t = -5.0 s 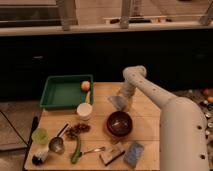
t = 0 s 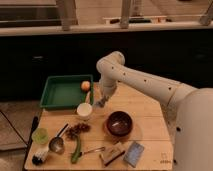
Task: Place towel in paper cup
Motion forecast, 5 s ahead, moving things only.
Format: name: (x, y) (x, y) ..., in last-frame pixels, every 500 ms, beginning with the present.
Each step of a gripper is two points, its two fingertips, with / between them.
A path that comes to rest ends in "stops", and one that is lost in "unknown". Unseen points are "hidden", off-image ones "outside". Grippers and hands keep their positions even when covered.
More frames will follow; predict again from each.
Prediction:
grey-blue towel: (100, 103) (99, 103) (97, 104) (96, 104) (95, 104) (93, 104) (92, 105) (91, 105) (89, 105) (88, 106) (87, 106)
robot's right gripper: (106, 101)/(105, 100) (103, 102)/(102, 101) (100, 103)/(99, 103) (96, 103)/(95, 103) (93, 104)/(92, 103) (91, 104)/(90, 103) (90, 103)/(89, 103) (90, 103)/(89, 103) (90, 103)/(88, 103) (90, 104)/(87, 103) (90, 104)/(87, 103)

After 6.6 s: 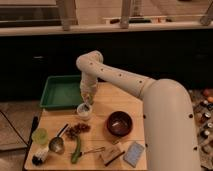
grey-blue towel: (87, 106) (87, 106) (87, 105) (87, 105) (87, 105) (87, 105) (87, 105) (87, 105) (87, 105) (86, 104) (82, 107)
robot's right gripper: (90, 104)/(87, 104) (90, 104)/(87, 103) (90, 104)/(87, 103) (91, 104)/(86, 103) (91, 104)/(87, 103) (91, 104)/(87, 103) (91, 104)/(87, 103) (91, 104)/(87, 103) (91, 104)/(88, 103) (88, 103)/(86, 103) (85, 105)/(83, 105)

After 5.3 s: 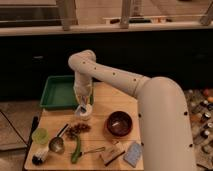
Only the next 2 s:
robot's right gripper: (84, 106)/(82, 106) (90, 107)/(76, 107) (94, 106)/(71, 106) stops

